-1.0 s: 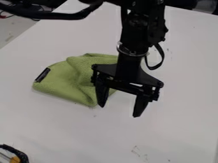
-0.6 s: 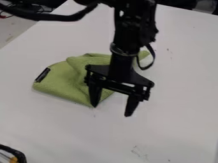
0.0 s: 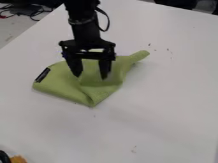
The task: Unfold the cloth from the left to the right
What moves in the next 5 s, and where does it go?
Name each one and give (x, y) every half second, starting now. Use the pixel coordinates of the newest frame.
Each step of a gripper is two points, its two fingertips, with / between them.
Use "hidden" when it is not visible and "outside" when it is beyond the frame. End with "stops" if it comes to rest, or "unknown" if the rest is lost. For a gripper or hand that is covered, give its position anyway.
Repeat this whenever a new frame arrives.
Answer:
green cloth: (88, 77) (88, 77) (88, 77) (88, 77) (88, 77) (88, 77) (90, 77) (93, 79) (97, 82) (100, 84) (102, 86)
black robot gripper: (78, 77)/(104, 79) (62, 63)/(85, 62) (62, 67)/(83, 65) (62, 71)/(82, 67) (70, 71)/(81, 69) (76, 65)/(82, 66) (90, 65)/(97, 66) (109, 72)/(116, 74) (125, 91)/(132, 92) (134, 102)/(140, 104) (142, 112)/(150, 115)

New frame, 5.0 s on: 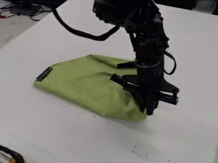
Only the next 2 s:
green cloth: (102, 86) (104, 86) (107, 85) (111, 87) (113, 90)
black robot gripper: (142, 112)/(150, 115) (143, 114)/(162, 119) (155, 101)/(186, 109) (157, 90)/(191, 98) (146, 79)/(180, 87)

